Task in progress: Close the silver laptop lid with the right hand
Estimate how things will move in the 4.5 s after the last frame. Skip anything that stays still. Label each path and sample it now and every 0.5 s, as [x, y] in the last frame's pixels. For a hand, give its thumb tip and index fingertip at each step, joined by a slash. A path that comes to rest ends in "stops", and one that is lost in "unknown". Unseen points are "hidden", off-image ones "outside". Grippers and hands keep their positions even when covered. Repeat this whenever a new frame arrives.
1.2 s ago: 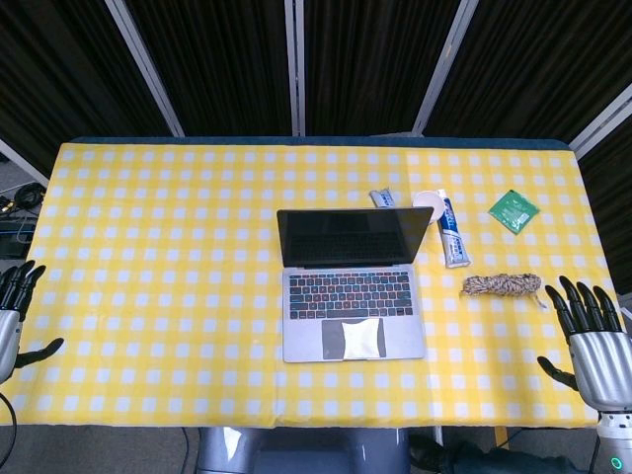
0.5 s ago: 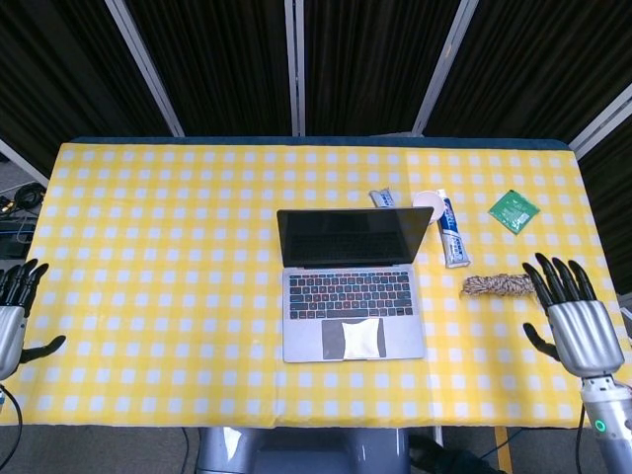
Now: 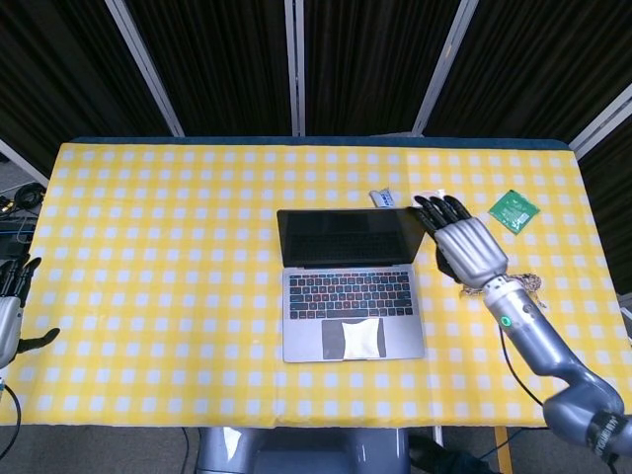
silver laptop: [353, 284] [353, 284] [353, 284] [353, 287] [352, 299] [351, 312] stops
right robot hand: [438, 253]/[409, 208] [379, 239]/[349, 194] [380, 236]/[353, 192] [379, 239]/[354, 200] [376, 254]/[350, 224] [372, 291]/[345, 273] [371, 326]/[348, 317] [382, 347]/[363, 341] [395, 356]/[378, 351] [411, 345]/[384, 325]

